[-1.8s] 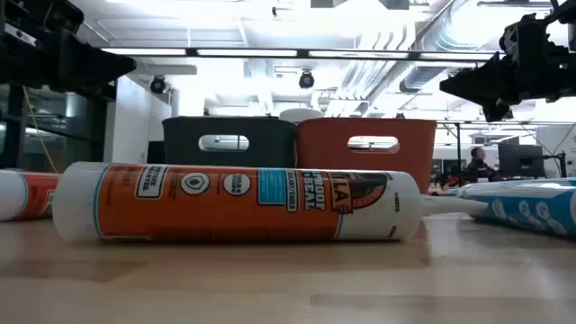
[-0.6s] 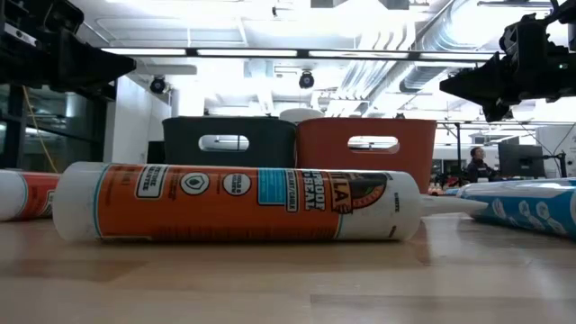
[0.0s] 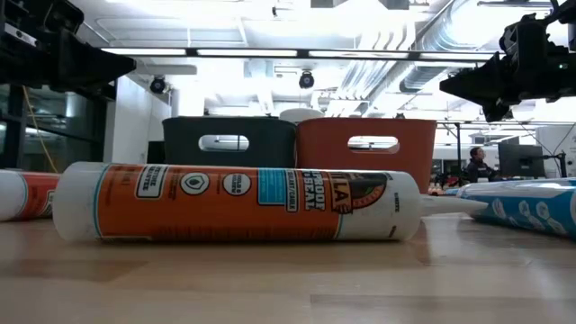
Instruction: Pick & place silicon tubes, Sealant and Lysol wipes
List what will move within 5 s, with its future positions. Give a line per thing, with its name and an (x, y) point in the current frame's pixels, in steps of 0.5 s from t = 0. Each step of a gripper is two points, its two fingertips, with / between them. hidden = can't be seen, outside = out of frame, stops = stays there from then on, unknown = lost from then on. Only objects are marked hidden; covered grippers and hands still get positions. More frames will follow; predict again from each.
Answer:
robot's left gripper: (135, 69)/(135, 69) (138, 71)/(138, 71) (150, 61)/(148, 54) (147, 50)/(147, 30) (134, 43)/(138, 23) (115, 49)/(124, 30) (73, 83)/(93, 73) (73, 104)/(95, 101) (75, 141)/(102, 140) (82, 147)/(110, 145) (85, 157)/(114, 156)

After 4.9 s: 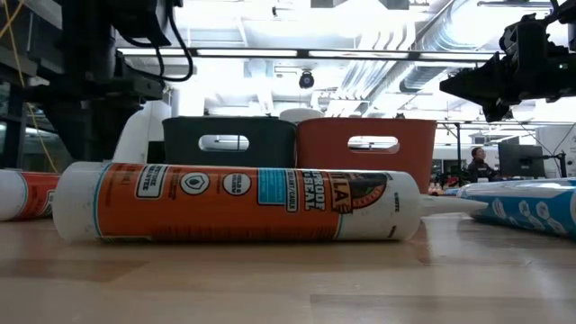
orange and white sealant tube: (56, 193) (52, 193) (48, 193) (43, 193) (38, 193) (36, 188) (82, 147) (123, 110) (141, 90) (149, 77) (157, 68)
robot's left gripper: (81, 157)/(110, 156) (76, 174)/(107, 173) (61, 194)/(93, 194) (47, 209)/(77, 213) (47, 212)/(72, 216) (59, 197)/(83, 198) (103, 153)/(122, 150) (134, 109)/(151, 103) (145, 88)/(162, 81) (153, 78)/(171, 72) (159, 75)/(178, 70)

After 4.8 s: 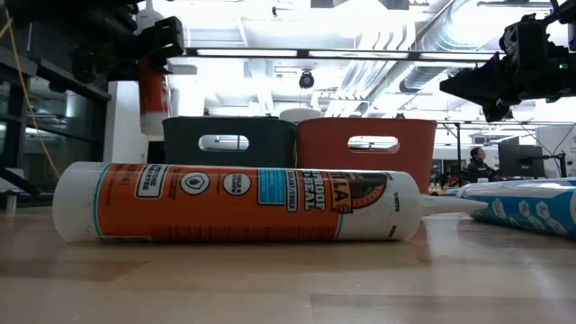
orange and white sealant tube: (152, 72) (164, 63) (177, 53) (208, 74) (226, 107) (222, 128) hidden hidden hidden hidden hidden
dark green plastic basket: (229, 166) (229, 166) (229, 166) (229, 166) (229, 166) (228, 166) (223, 166) (218, 167) stops
robot's left gripper: (156, 76)/(174, 70) (163, 63)/(181, 59) (177, 47)/(195, 43) (218, 86)/(235, 82) (224, 124)/(242, 119) (215, 147)/(234, 144) (207, 161)/(227, 160) (204, 161)/(233, 159) (219, 141)/(241, 139) (252, 85)/(259, 83) (241, 74)/(241, 74)

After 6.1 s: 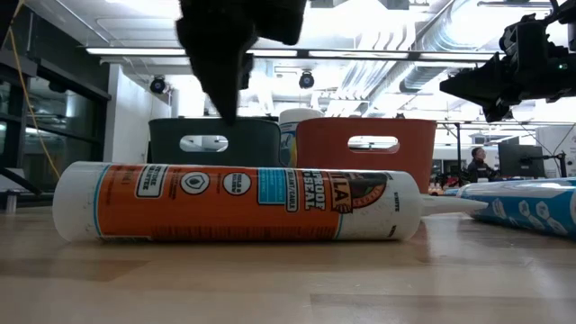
orange and white sealant tube: (248, 203) (248, 203) (248, 203) (248, 203) (248, 203) (248, 203) (248, 203) (250, 201) (250, 202) (225, 184) (251, 99)
robot's left gripper: (224, 107)/(224, 107) (230, 116)/(230, 116) (250, 124)/(252, 116) (262, 165)/(277, 135) (261, 186)/(275, 172) (255, 226)/(268, 235) (265, 232)/(278, 244) (267, 235)/(278, 242) (268, 229)/(283, 234) (279, 178)/(299, 174) (301, 81)/(331, 64)

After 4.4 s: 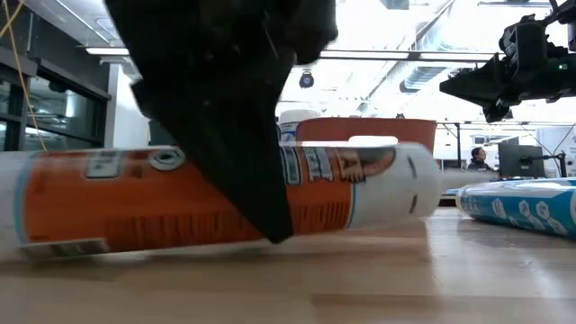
orange and white sealant tube: (221, 195) (247, 111) (254, 33) (234, 9) (230, 7) (227, 18) (232, 33) (248, 62) (243, 90) (232, 113) (226, 130)
robot's left gripper: (275, 193)/(294, 190) (299, 89)/(328, 74) (292, 21)/(319, 1) outside (246, 10)/(267, 1) (235, 26)/(253, 23) (240, 41)/(257, 39) (251, 76)/(268, 72) (248, 99)/(265, 93) (237, 120)/(255, 113) (238, 136)/(256, 131)

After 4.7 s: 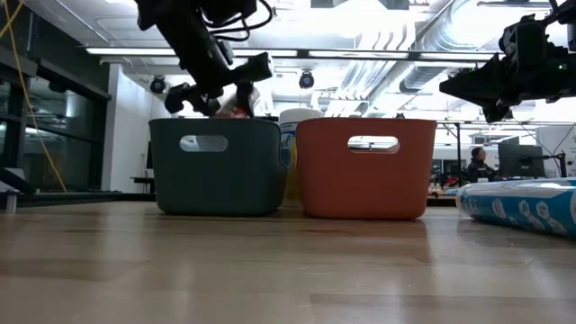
orange and white sealant tube: (229, 121) (225, 134) (221, 148) (218, 158) (216, 162) (214, 164) hidden hidden hidden hidden hidden
robot's left gripper: (234, 124)/(252, 118) (239, 137)/(257, 132) (232, 140)/(257, 134) (228, 139)/(258, 132) (226, 140)/(255, 134) (216, 129)/(245, 125) (204, 104)/(231, 100) (161, 101)/(188, 92) (93, 109)/(117, 96) (52, 120)/(60, 113) (46, 120)/(46, 120)

